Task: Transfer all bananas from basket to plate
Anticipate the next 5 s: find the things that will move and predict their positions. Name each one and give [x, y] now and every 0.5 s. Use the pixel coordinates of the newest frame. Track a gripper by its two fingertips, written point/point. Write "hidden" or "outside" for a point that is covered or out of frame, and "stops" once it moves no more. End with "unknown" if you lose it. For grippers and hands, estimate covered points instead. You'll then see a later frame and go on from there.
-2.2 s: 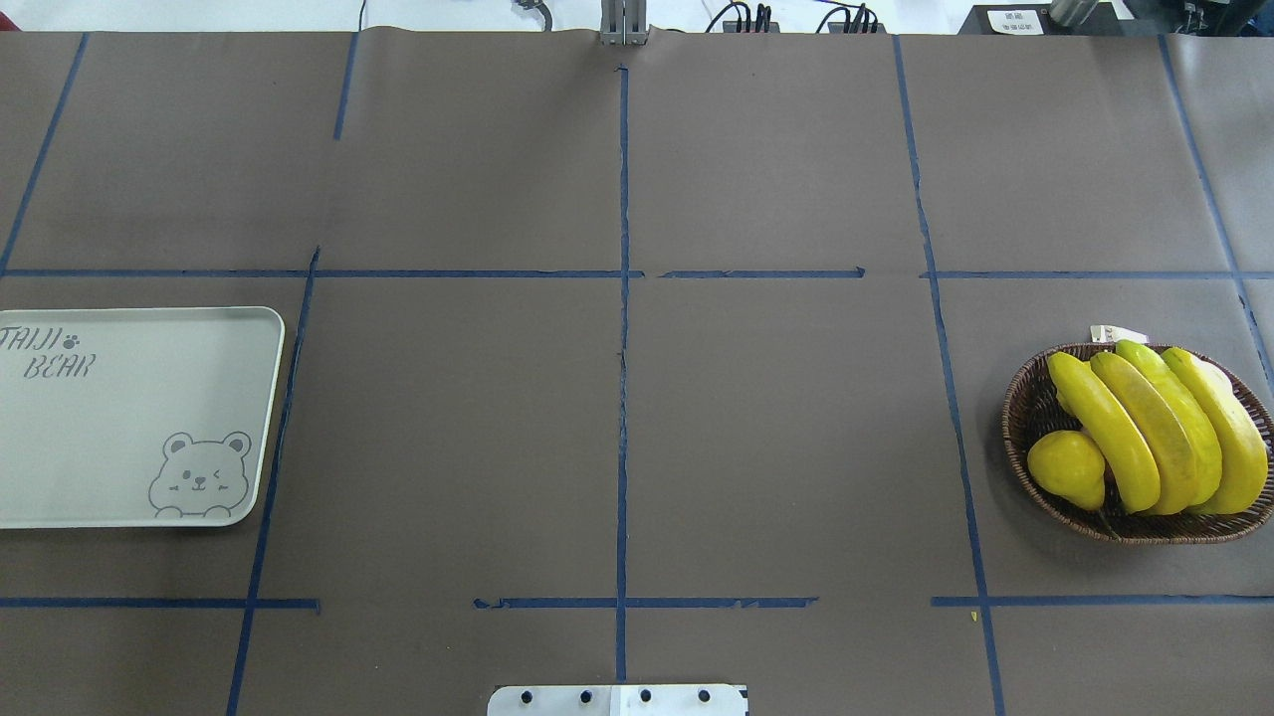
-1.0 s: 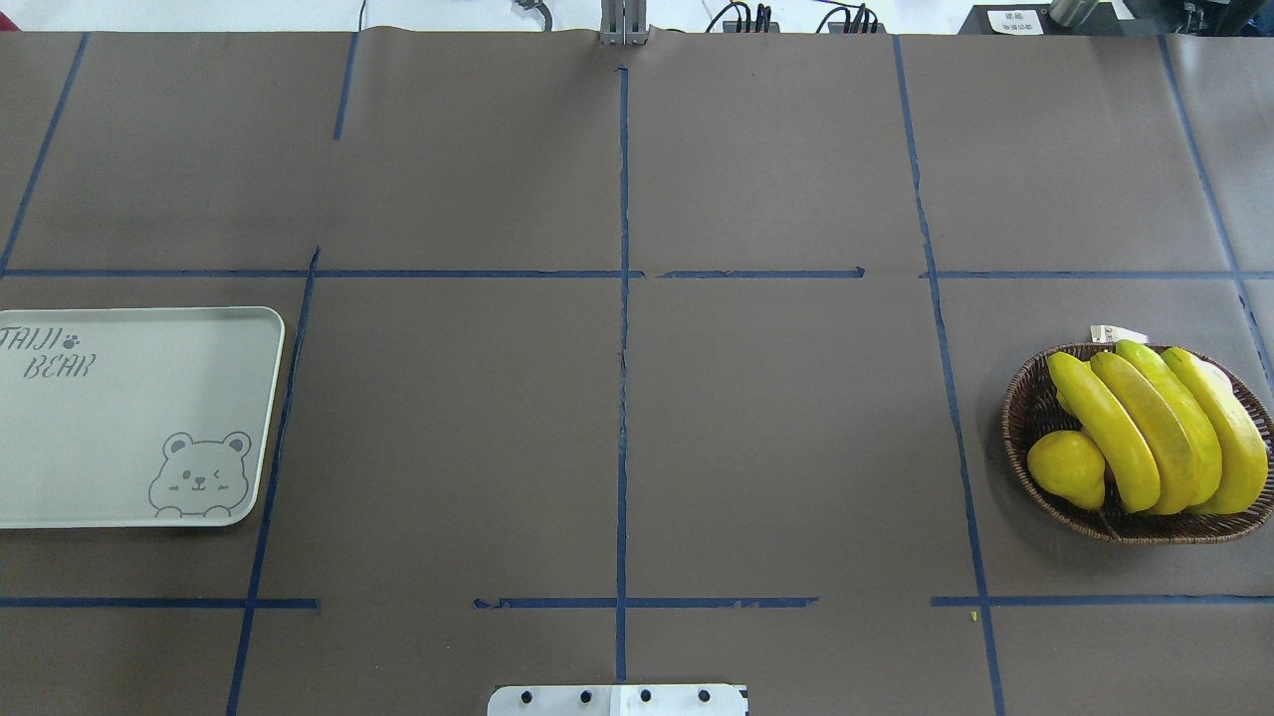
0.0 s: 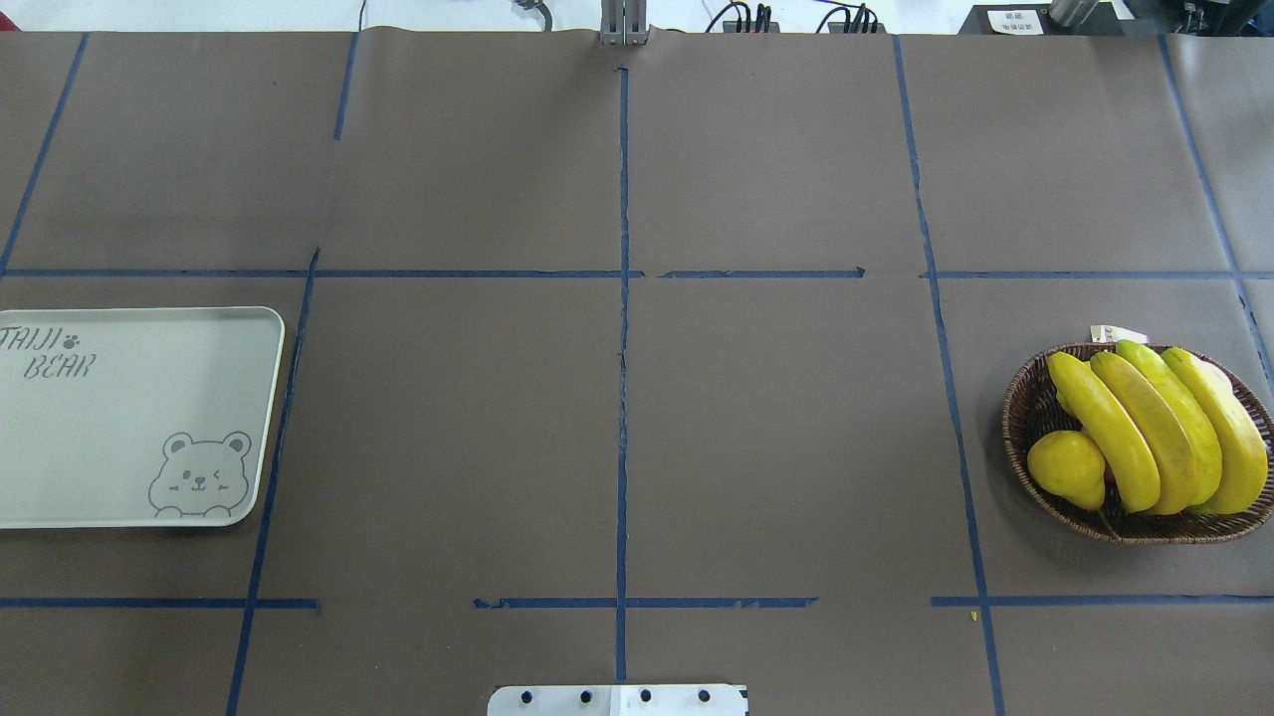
robot's right gripper: outside outside outside outside outside [1219, 402]/outside [1218, 426]/outside [1229, 443]/outside [1219, 455]/[1265, 441] [1222, 459]/[1261, 447] [1226, 465]/[1259, 455]

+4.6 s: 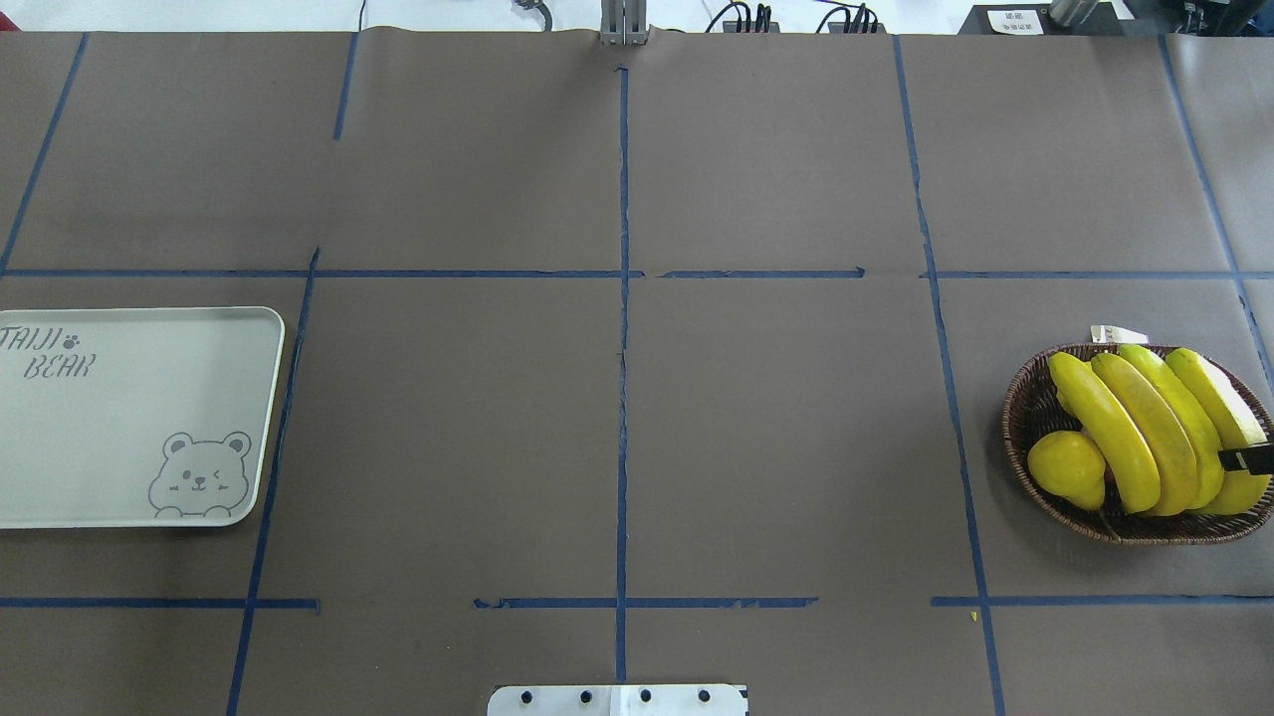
yellow banana: [1232, 428] [1235, 429] [1254, 413] [1271, 389] [1257, 310] [1094, 209] [849, 218] [757, 259] [699, 286] [665, 308] [642, 324]
robot's left gripper: outside outside outside outside outside outside outside [170, 204]/[224, 169] [394, 218]/[443, 156] [534, 264]/[583, 194] [590, 294]/[641, 225]
robot's right gripper: [1224, 462]/[1262, 450] [1229, 465]/[1252, 457] [1259, 449]/outside outside outside [1085, 212]/[1109, 214] [828, 249]/[858, 254] [738, 293]/[770, 299] [686, 317]/[719, 323] [650, 343]/[684, 347] [623, 355]/[657, 358]

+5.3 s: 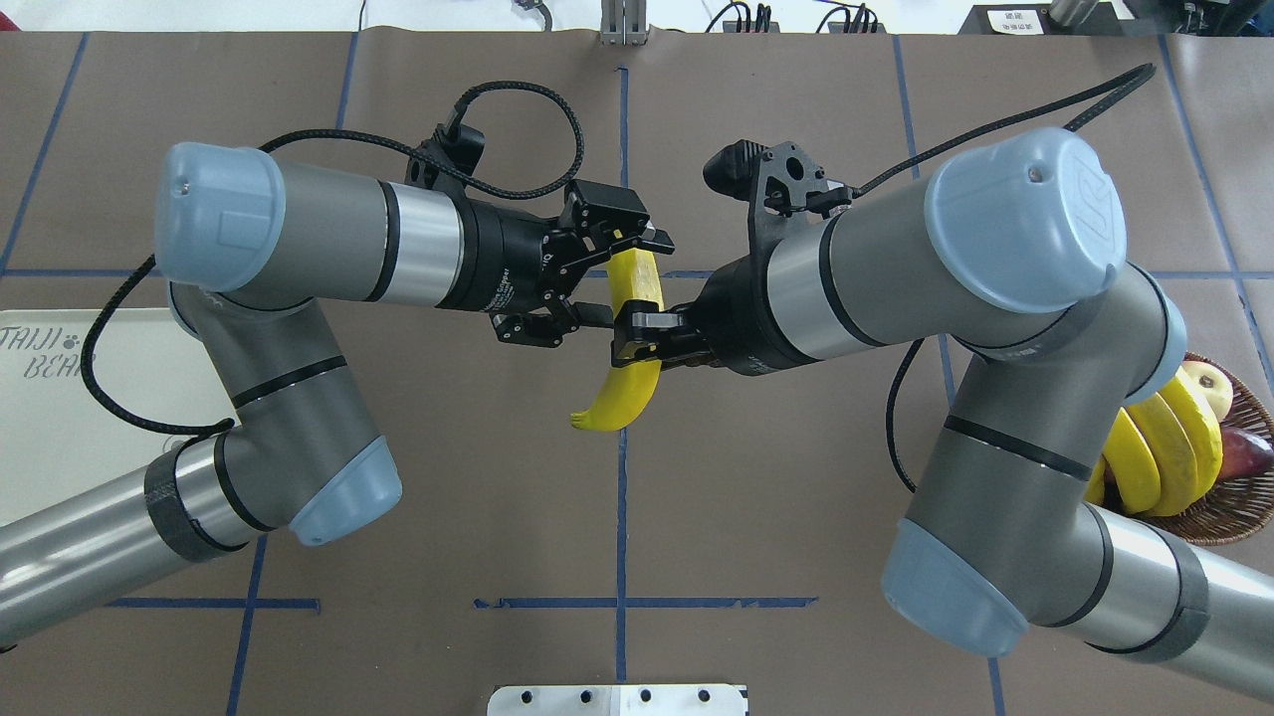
yellow banana: [633, 330] [633, 332] [629, 337] [625, 342] [484, 317] [252, 300] [55, 354] [3, 381] [4, 395] stops
robot's left gripper: [613, 313]/[665, 246] [620, 315]/[670, 251] [640, 297]/[662, 271] [633, 295]/[653, 272] [518, 269]/[537, 251] [244, 268]/[265, 256] [45, 339]/[69, 333] outside/[19, 363] outside/[11, 365] outside/[42, 343] [9, 320]/[81, 306]
robot's right gripper: [617, 355]/[652, 359] [616, 357]/[651, 360] [610, 355]/[660, 361] [599, 345]/[689, 356] [631, 317]/[720, 332] [680, 295]/[767, 313] [713, 272]/[797, 293] [718, 267]/[802, 289] [719, 266]/[803, 288] [763, 252]/[845, 276] [931, 267]/[1008, 279]

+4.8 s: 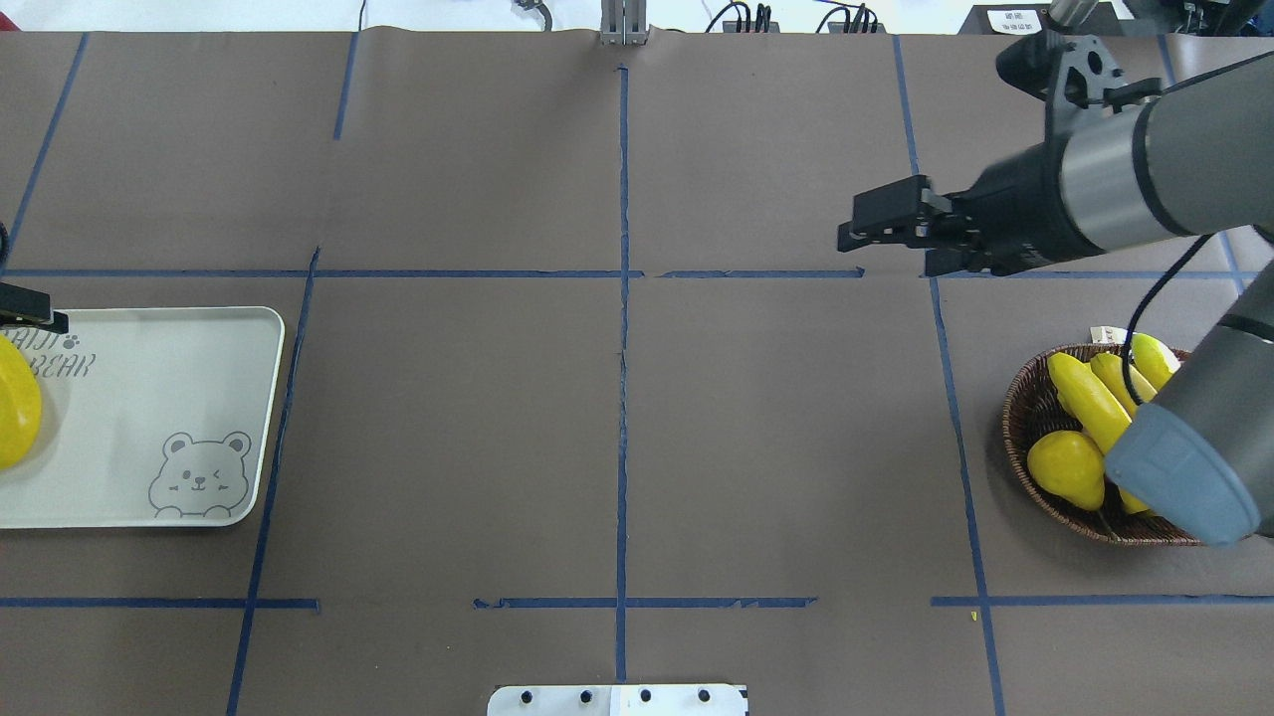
robot's left gripper: outside/[61, 326] [25, 305]/[96, 290] [41, 298]/[111, 280] [58, 292]/[127, 272] [76, 302]/[145, 281] [89, 309]/[157, 290] stops
robot's right gripper: [841, 243]/[920, 266] [1049, 308]/[1126, 308] [1231, 362]/outside [1266, 401]/outside [1269, 433]/outside [1245, 454]/outside [1221, 450]/[1272, 439] [1207, 455]/[1248, 445] [1201, 462]/[1241, 452] [1199, 468]/[1237, 457] [1194, 466]/[1227, 457]

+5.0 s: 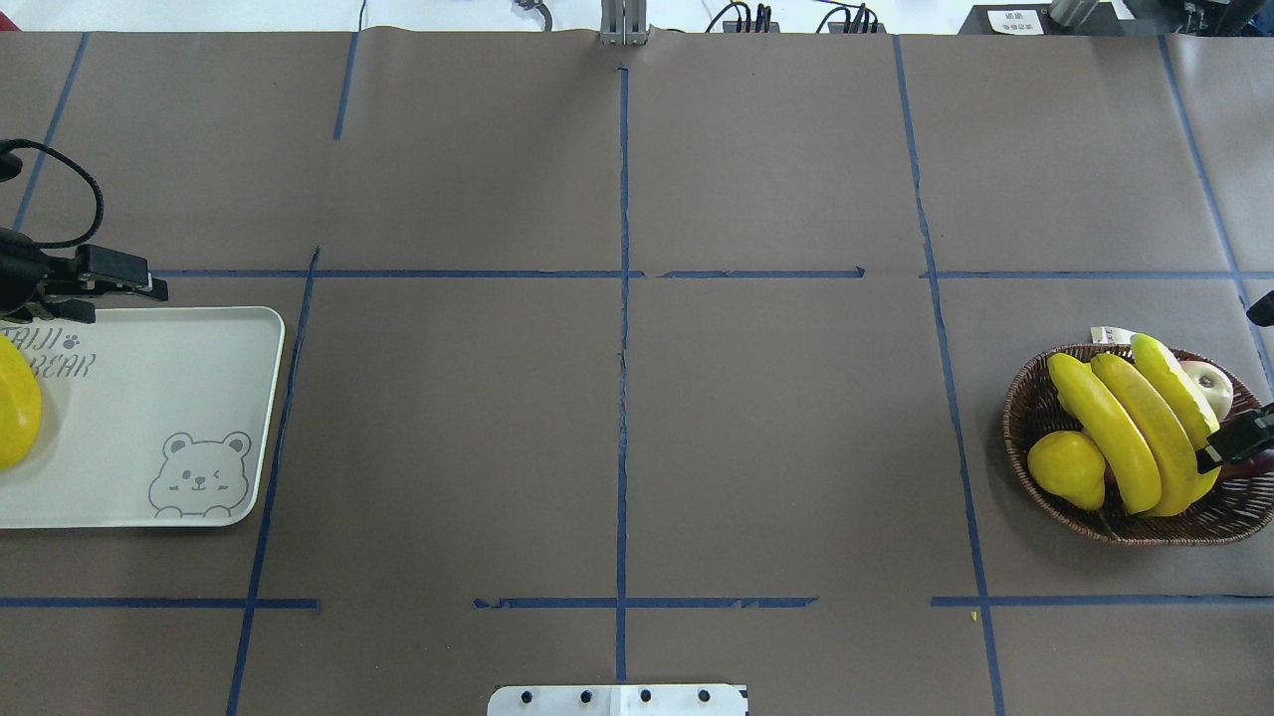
greenish-yellow banana: [1188, 412] [1211, 396] [1260, 372] [1272, 267] [1012, 203] [782, 270] [682, 331] [650, 347] [638, 357] [638, 364] [639, 371]
robot's left gripper: [95, 312]/[163, 293] [96, 312]/[164, 292] [97, 312]/[165, 292] [112, 303]/[179, 282] [214, 261]/[275, 226] [375, 277]/[432, 227] [490, 313]/[549, 262] [570, 350]/[632, 300] [603, 358]/[665, 309] [621, 362]/[667, 326] [634, 355]/[659, 337]
robot's right gripper: [1194, 466]/[1227, 456] [1215, 450]/[1233, 442] outside outside [1017, 236]/[1041, 238] [764, 334]/[793, 335] [656, 402]/[688, 402] [633, 414]/[666, 413] [629, 422]/[662, 420] [628, 424]/[660, 422] [610, 422]/[677, 423]

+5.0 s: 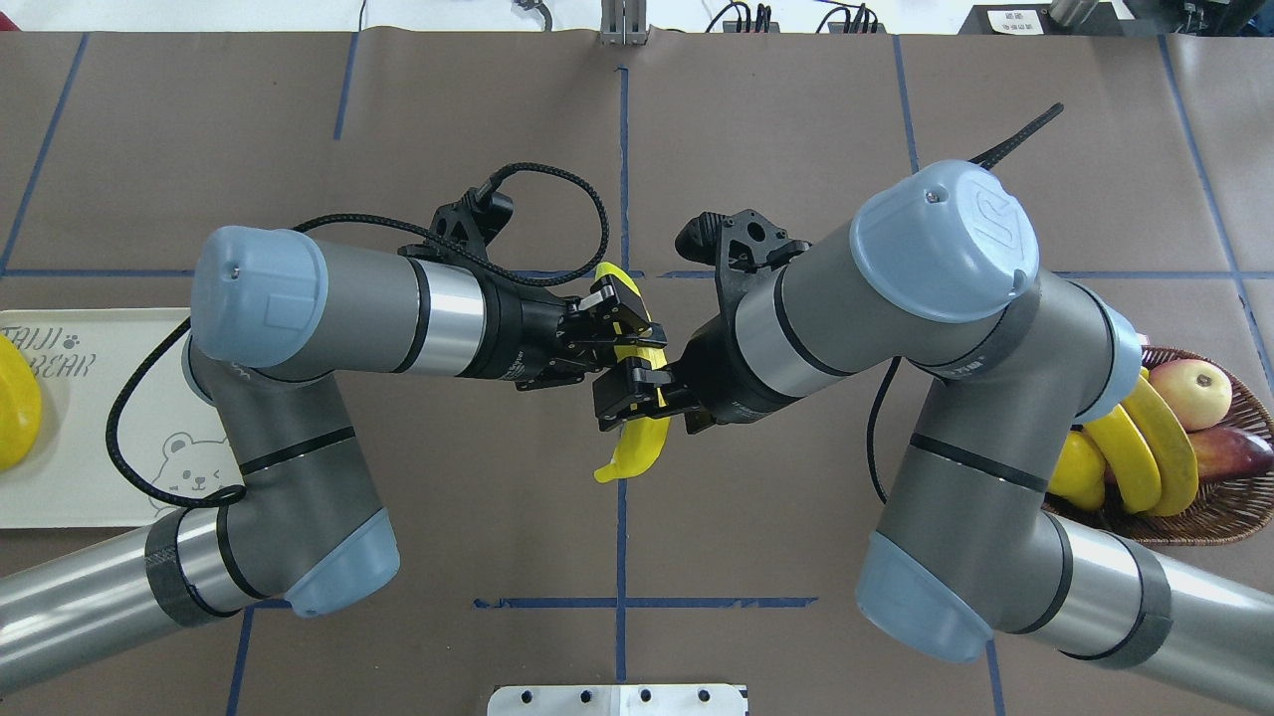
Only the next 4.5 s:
greenish-yellow banana: [639, 372] [516, 355] [329, 348] [155, 399] [95, 408] [82, 403] stops
robot's left gripper: [634, 355]/[659, 336] [577, 340]/[602, 323] [336, 328]/[365, 319] [149, 383]/[181, 377] [85, 385]/[119, 381] [44, 358]/[115, 355] [101, 348]/[186, 339] [207, 328]/[285, 303] [252, 333]/[329, 305] [270, 339]/[346, 310]
robot's right gripper: [609, 421]/[679, 423] [611, 399]/[700, 404] [660, 353]/[746, 363] [685, 345]/[770, 357] [690, 344]/[775, 356] [704, 345]/[788, 357] [825, 379]/[907, 392] [1023, 408]/[1103, 402] [1167, 405]/[1242, 373] [1193, 413]/[1263, 381]

